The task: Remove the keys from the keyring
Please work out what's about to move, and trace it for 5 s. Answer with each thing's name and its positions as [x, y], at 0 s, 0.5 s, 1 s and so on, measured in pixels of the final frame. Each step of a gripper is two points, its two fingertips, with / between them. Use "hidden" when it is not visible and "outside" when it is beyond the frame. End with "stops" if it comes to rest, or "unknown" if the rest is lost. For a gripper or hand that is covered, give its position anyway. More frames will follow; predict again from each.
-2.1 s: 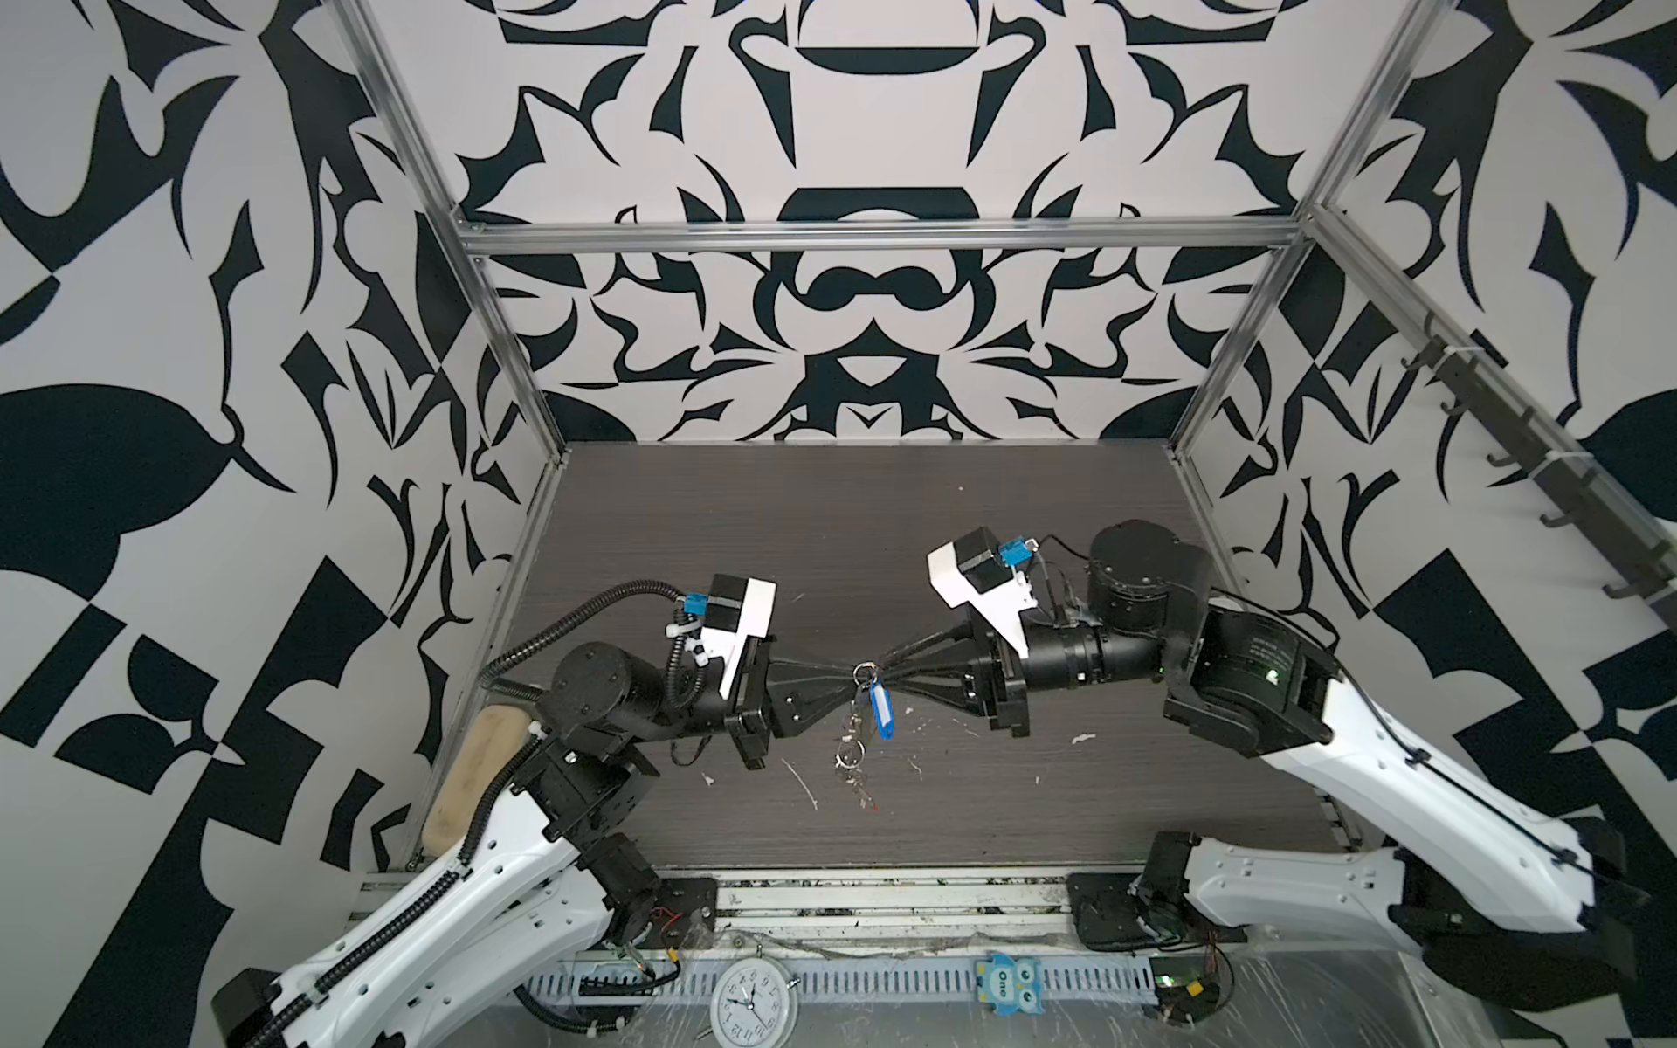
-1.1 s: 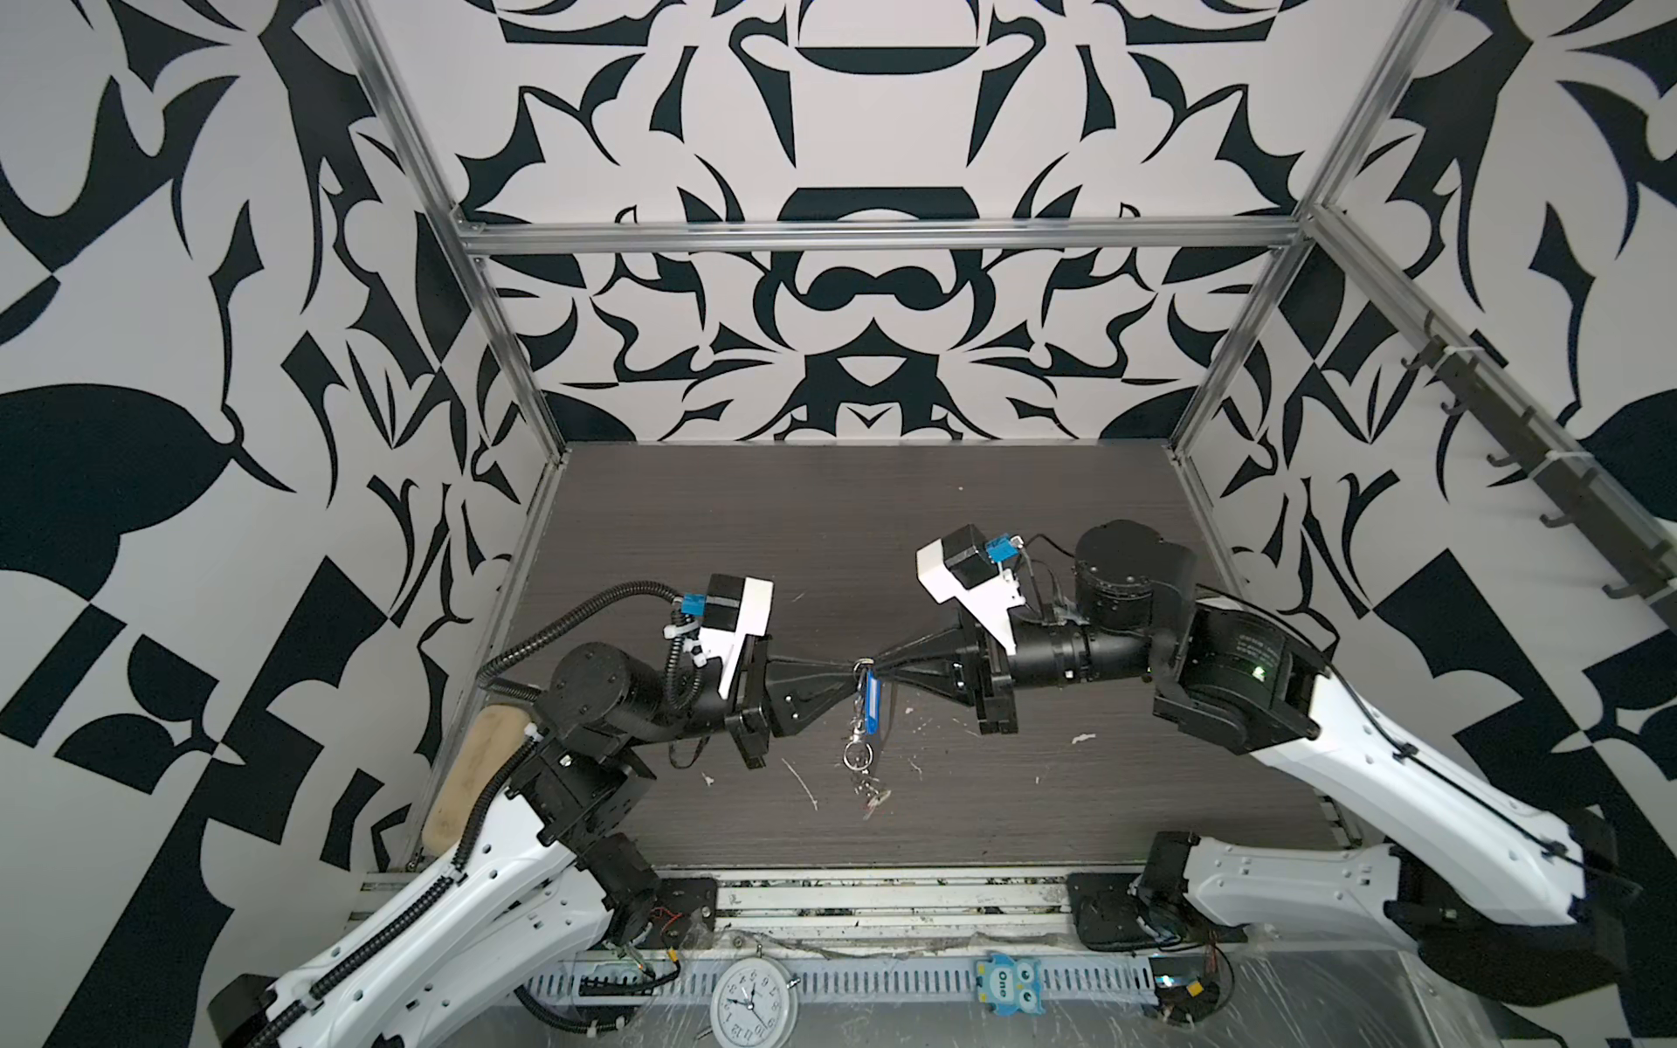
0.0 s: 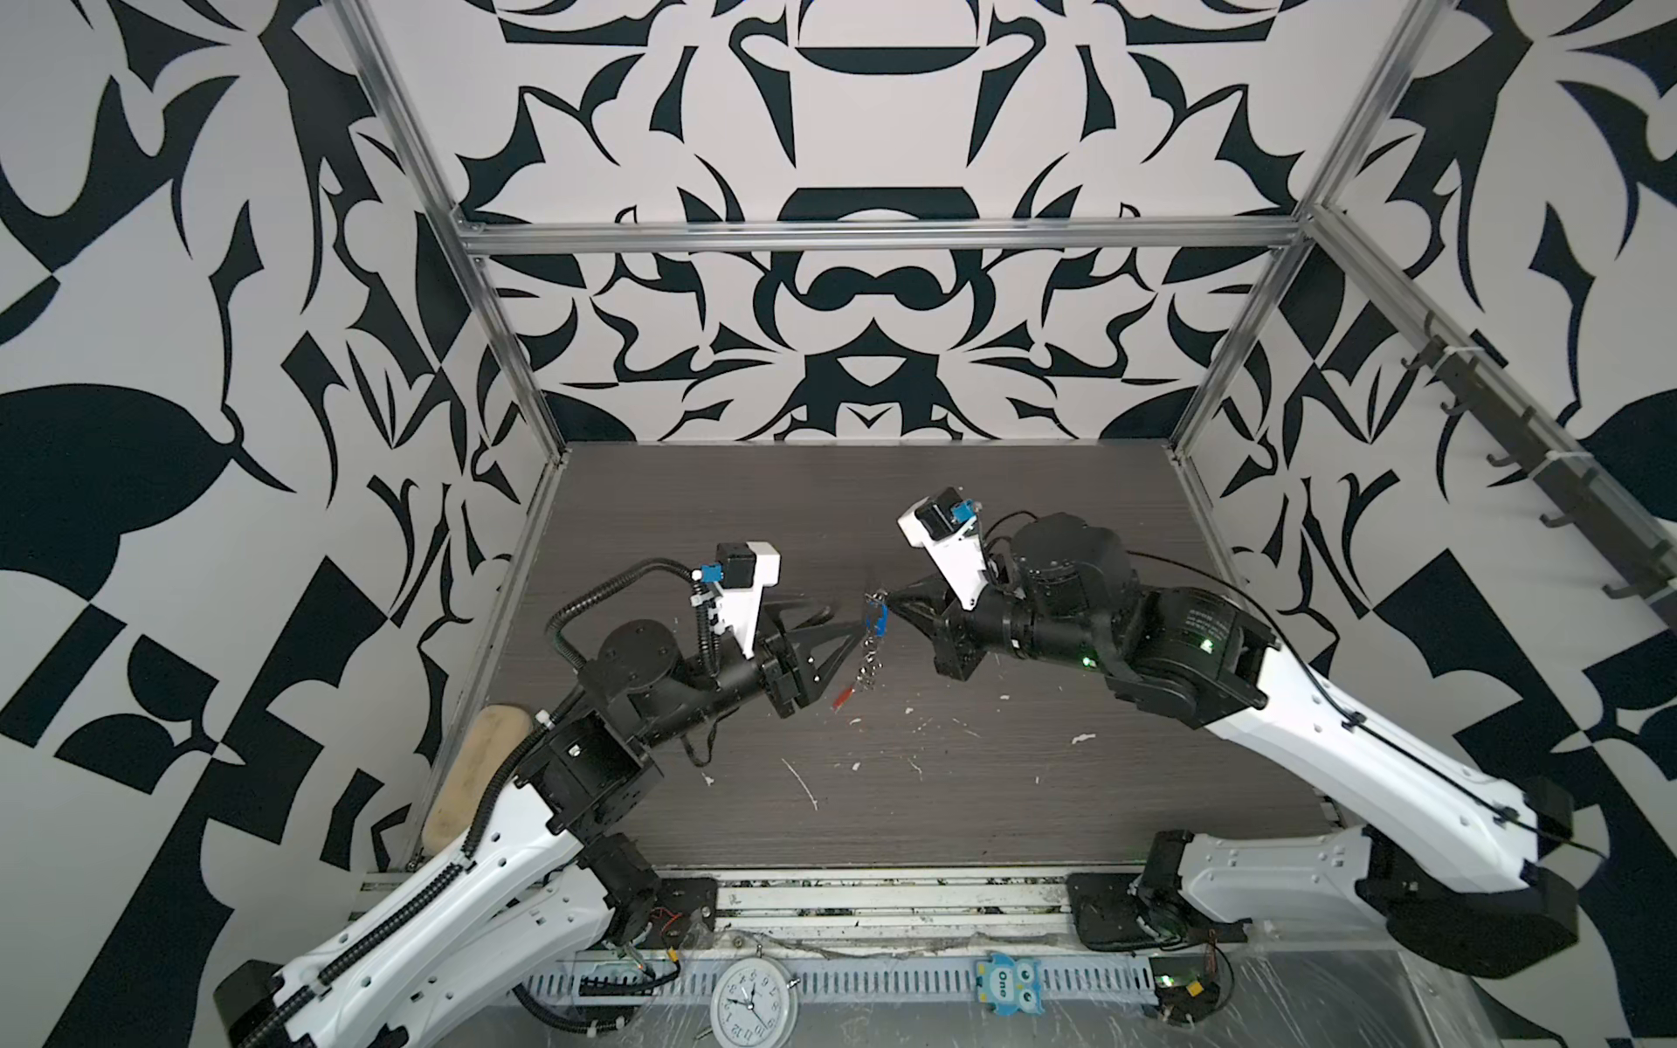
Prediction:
metal keyring with small rings: [867, 645] [886, 658] [886, 650] [888, 647] [886, 652] stops
key with red tag: [846, 694] [896, 723] [899, 702] [888, 697] [880, 720] [875, 726] [888, 707] [888, 716] [888, 719] [885, 739] [886, 739]
robot's left gripper: [841, 602]/[864, 627] [858, 575]/[882, 596] [871, 574]/[886, 587] [871, 576]/[889, 591] [885, 586]/[885, 587] [877, 604]/[877, 604] [878, 623]/[878, 623] [876, 619]/[876, 619] [877, 615]/[877, 615] [878, 607]/[878, 607] [878, 595]/[878, 595]
robot's right gripper: [889, 601]/[889, 601] [897, 596]/[897, 596] [898, 598]/[898, 598] [900, 596]/[900, 596] [899, 596]/[900, 596] [901, 622]/[901, 622] [900, 639]/[901, 639] [895, 632]/[895, 632] [894, 624]/[894, 624] [898, 612]/[898, 612] [902, 603]/[903, 603]

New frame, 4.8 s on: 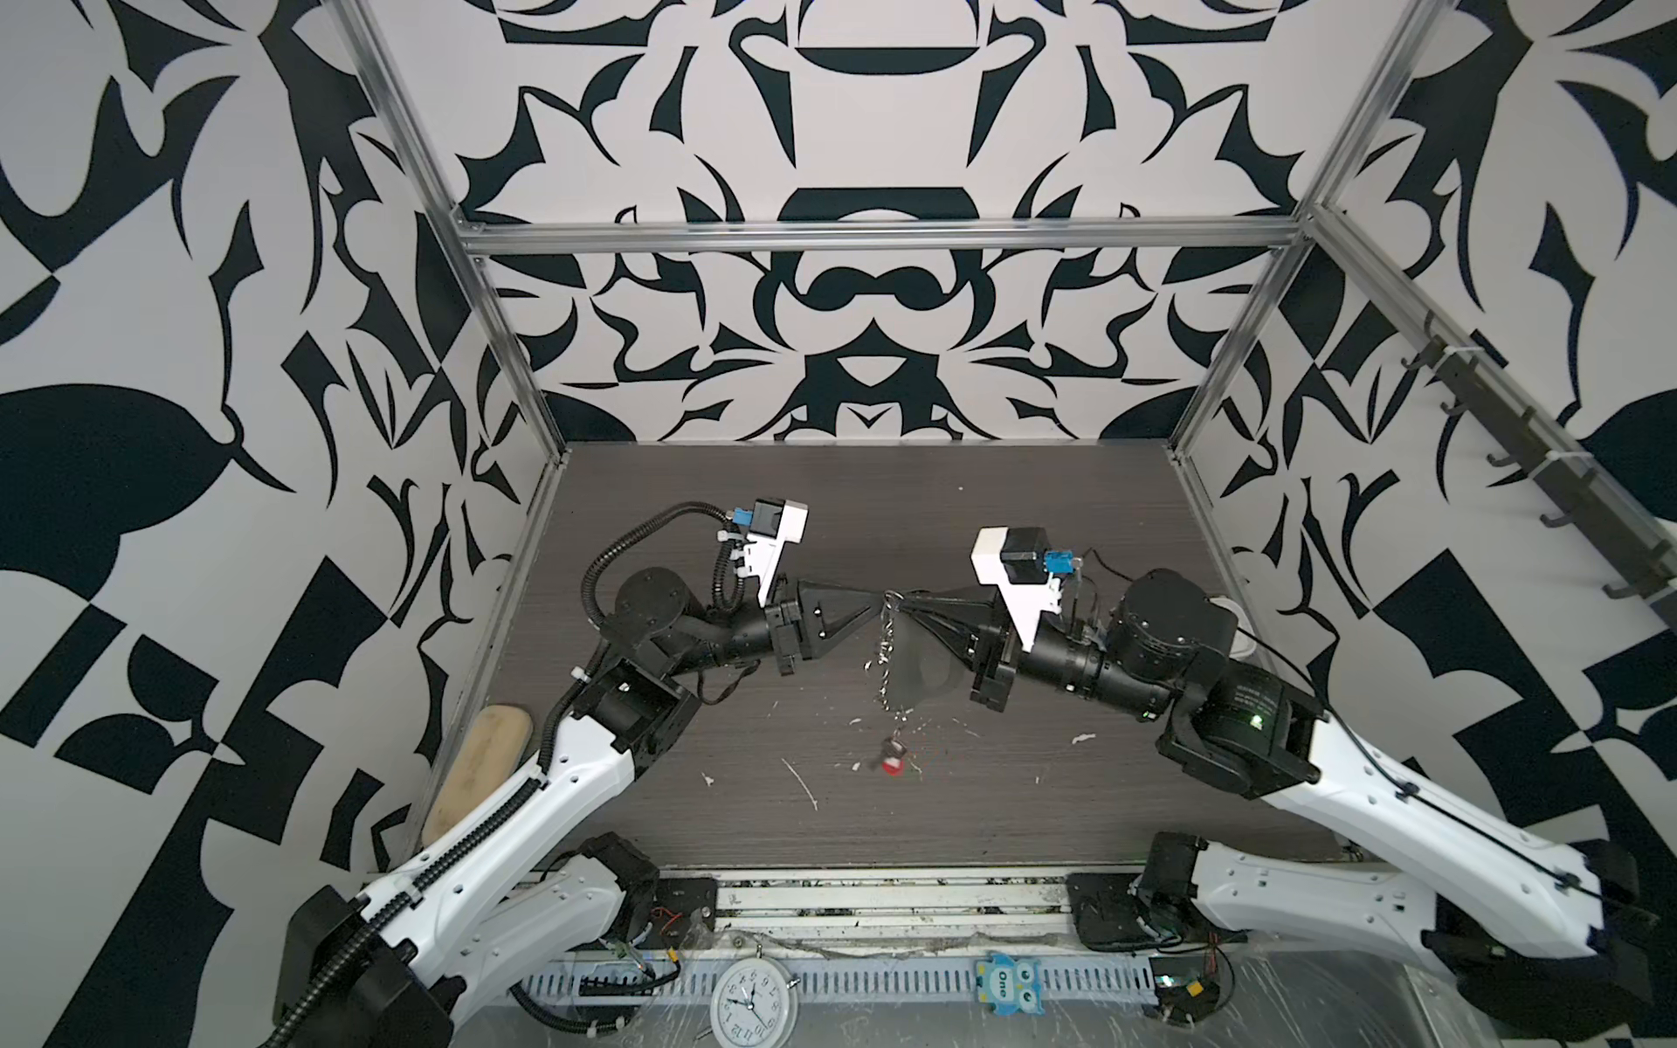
metal keyring with small rings: [901, 663] [869, 660] [841, 656] [827, 648] [813, 640] [780, 629] [763, 624] stops
key with blue tag: [878, 608] [857, 621] [841, 631] hidden hidden [951, 681] stops
key with red tag: [891, 760] [879, 707] [870, 665] hidden hidden hidden hidden hidden hidden hidden hidden
robot's left gripper: [883, 599]/[883, 599] [851, 593]/[851, 593] [827, 610]/[827, 610] [782, 618]/[782, 618] [783, 663]/[783, 663] [924, 654]/[924, 654] [925, 664]/[948, 659] [815, 590]/[854, 586] [725, 618]/[788, 610] [704, 633]/[766, 624] [695, 640]/[758, 631]
robot's right gripper: [900, 605]/[901, 605] [916, 613]/[916, 613] [919, 619]/[919, 618] [891, 643]/[891, 643] [899, 638]/[899, 638] [963, 613]/[963, 613] [978, 620]/[996, 614] [907, 656]/[929, 645] [823, 653]/[842, 643] [809, 632]/[827, 623] [811, 628]/[824, 621]

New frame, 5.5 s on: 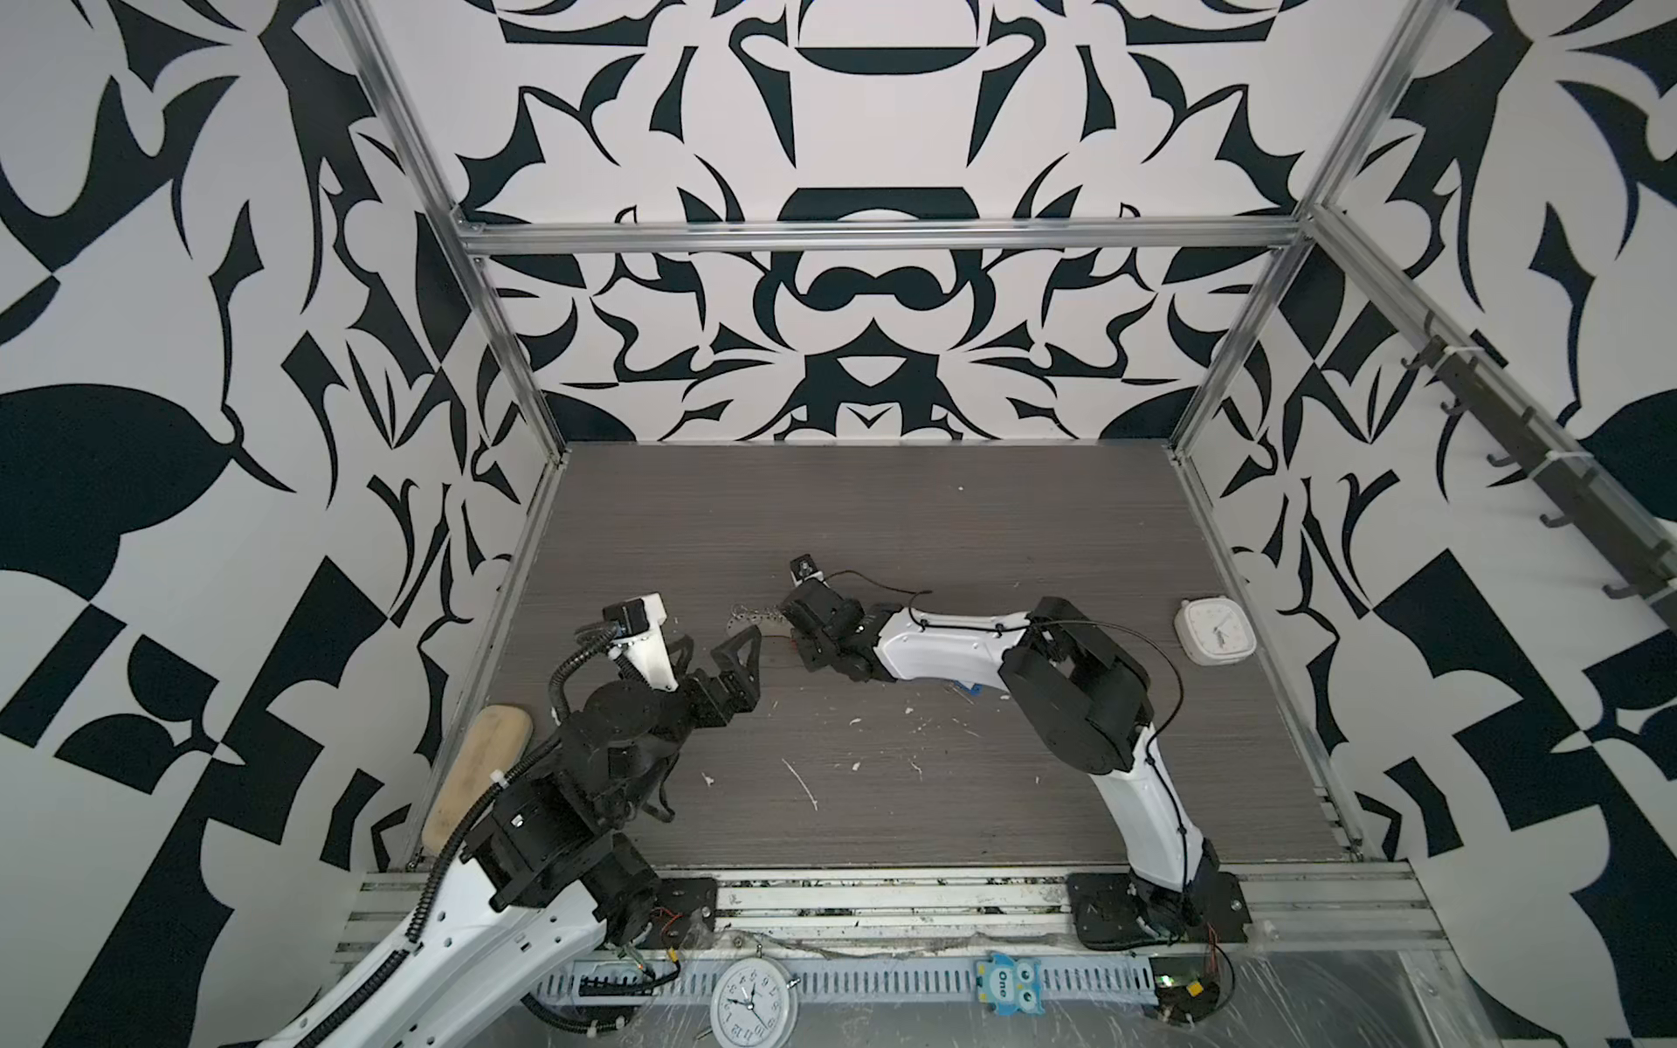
metal keyring with small rings: [768, 624] [801, 632] [878, 644] [904, 679] [897, 678] [887, 661] [884, 661] [881, 660] [872, 656] stops
key with red tag: hidden [818, 638] [873, 625] [888, 646] [897, 654] [897, 655] [895, 654] [891, 648] [883, 645] stops
robot's left gripper: [694, 640]/[758, 631] [695, 640]/[758, 632] [746, 629]/[801, 636] [832, 623]/[858, 641] [871, 635]/[881, 648] [881, 633]/[888, 642] [878, 627]/[885, 637] [885, 625]/[885, 626] [874, 622]/[874, 622] [864, 616]/[864, 617] [862, 616]/[862, 617]
robot's right gripper: [820, 624]/[823, 623] [826, 603]/[827, 603] [863, 580]/[864, 580] [878, 621]/[878, 621] [881, 619]/[881, 619] [879, 611]/[879, 611] [877, 614]/[877, 614] [873, 608]/[873, 608] [867, 613]/[868, 606] [883, 616]/[886, 601] [878, 622]/[880, 608]

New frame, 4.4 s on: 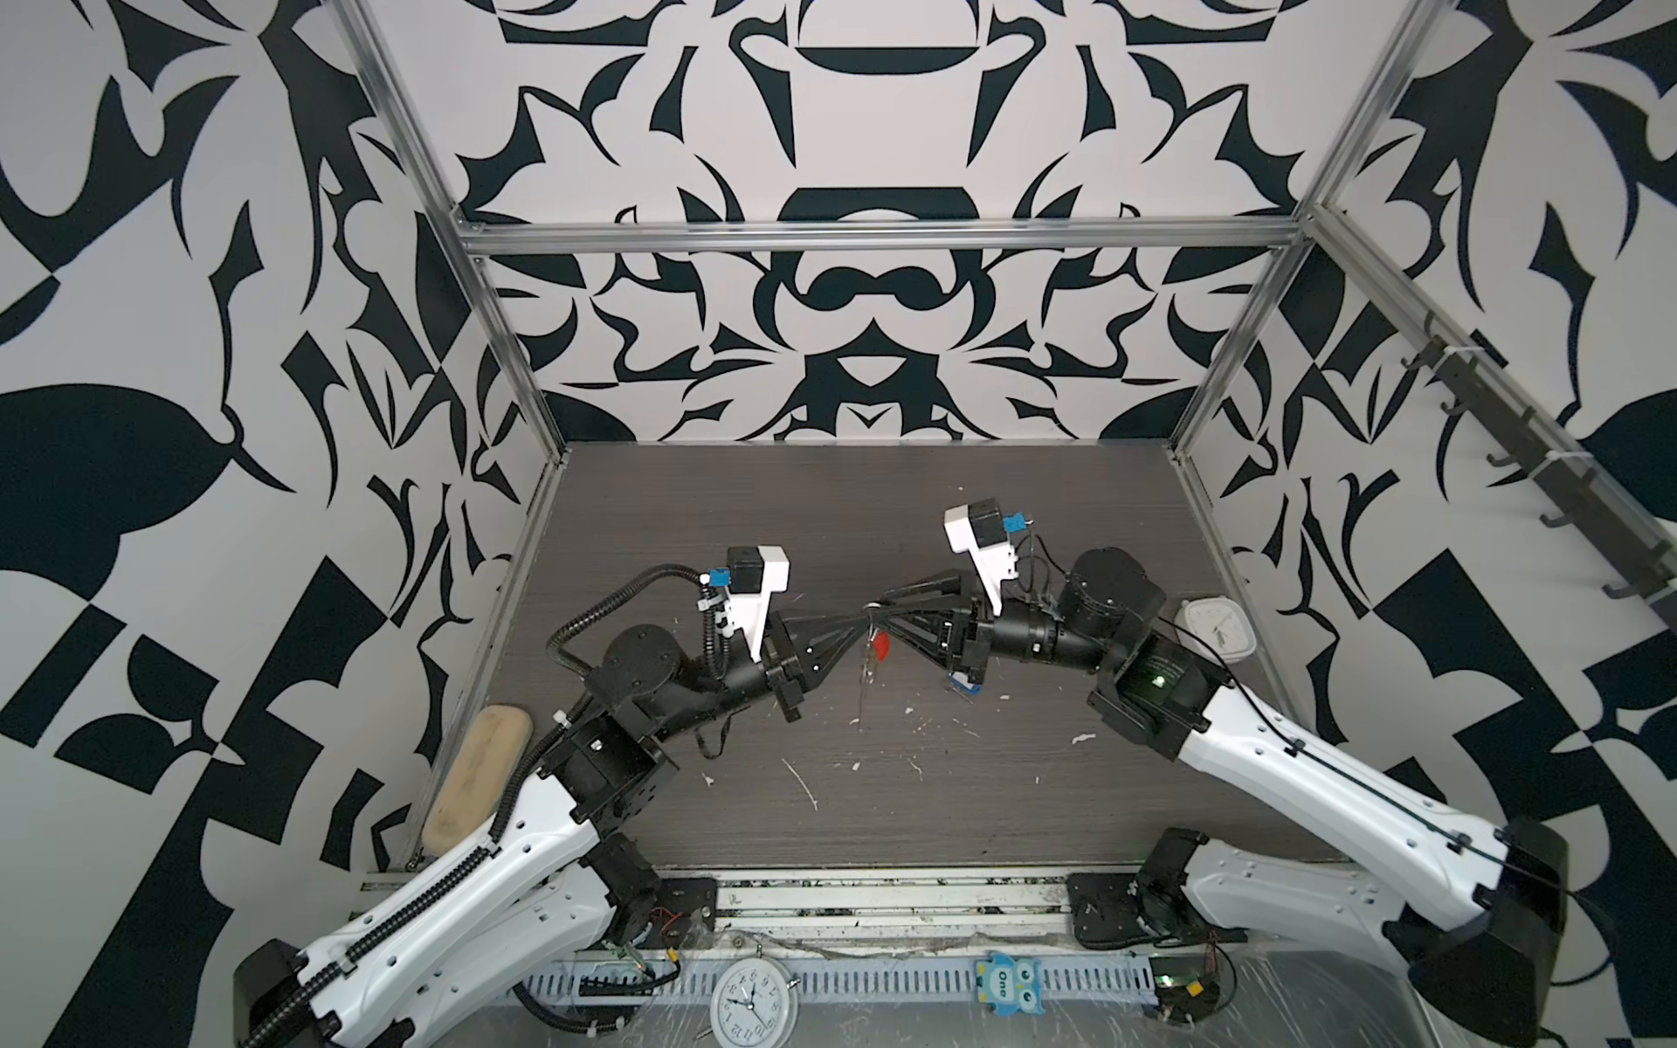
metal keyring with small rings: [867, 660] [862, 663] [862, 663] [865, 663] [876, 685] [884, 725] [884, 728] [877, 698] [864, 663] [858, 661] [866, 682]
key with red tag: [880, 645] [875, 645] [875, 645] [878, 647] [882, 665] [894, 691] [896, 693] [878, 664] [863, 637] [871, 644] [881, 662]
robot's left gripper: [867, 618]/[867, 618] [862, 616]/[862, 617] [862, 616]/[862, 617] [857, 615]/[863, 624] [856, 629]/[872, 652] [871, 647]/[883, 667] [885, 667]/[885, 667] [851, 627]/[851, 627] [846, 604]/[846, 604] stops
robot's right gripper: [874, 616]/[877, 602] [885, 620]/[887, 604] [871, 622]/[872, 614] [874, 618]/[874, 618] [883, 636]/[883, 636] [895, 678]/[895, 678] [896, 671]/[896, 671] [907, 643]/[922, 609] [887, 610]/[902, 582] [858, 608]/[864, 591] [862, 600]/[862, 600]

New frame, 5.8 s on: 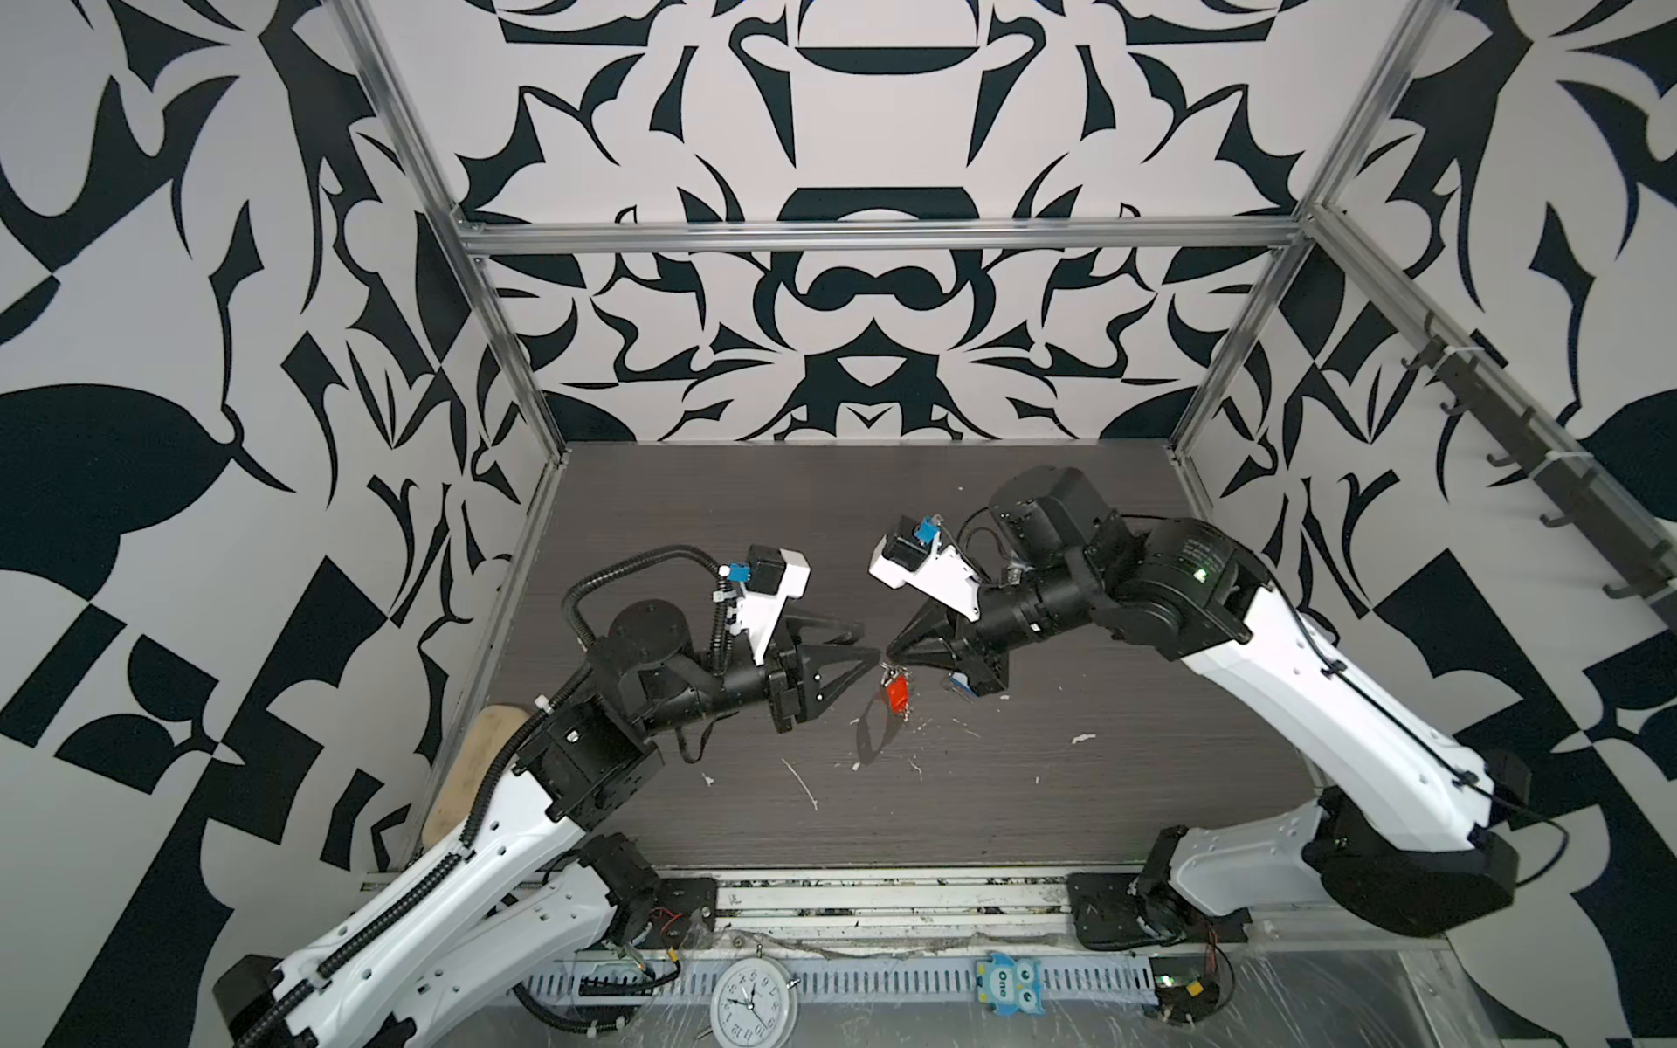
metal keyring with small rings: [880, 715] [894, 713] [894, 715] [891, 710] [876, 682] [865, 667] [860, 670] [852, 681] [870, 686] stops
key with red tag: [896, 692] [904, 694] [904, 693] [899, 682] [886, 660] [876, 646] [870, 645] [868, 659] [880, 676] stops
robot's left gripper: [863, 631]/[877, 655] [885, 649]/[892, 667] [886, 655]/[892, 668] [881, 649]/[881, 649] [862, 622]/[862, 622] [861, 620]/[861, 620] [860, 625]/[860, 625] [867, 635]/[867, 635] stops
robot's right gripper: [891, 659]/[891, 658] [899, 668]/[899, 668] [897, 662]/[897, 662] [893, 649]/[896, 637] [898, 637]/[907, 610] [881, 646]/[890, 618] [874, 655]/[886, 624] [870, 666]/[880, 634] [881, 665]/[890, 632] [892, 645]/[898, 620] [877, 636]/[879, 629]

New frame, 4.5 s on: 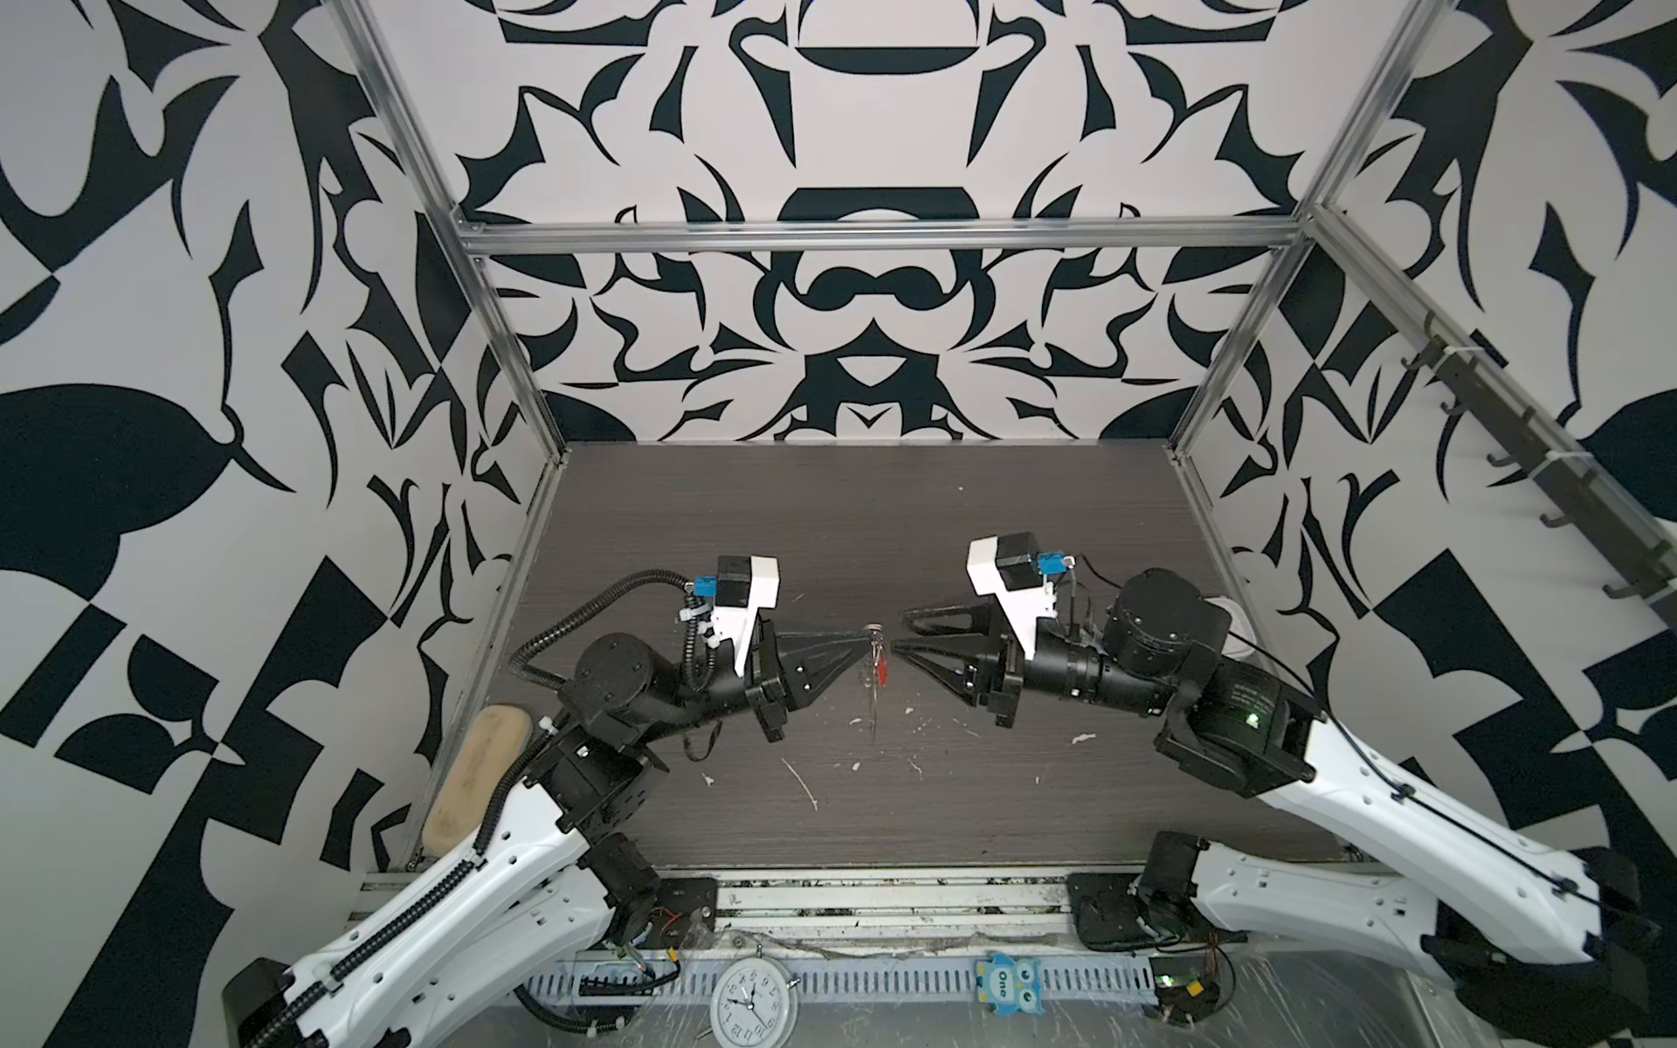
robot's right gripper: [892, 645]/[898, 620] [877, 636]/[879, 629] [877, 635]/[877, 635] [871, 644]/[871, 644] [881, 651]/[881, 651] [882, 647]/[883, 647] [880, 644]/[880, 644] [915, 638]/[929, 604] [903, 654]/[922, 620] [887, 662]/[902, 624] [877, 654]/[884, 635]

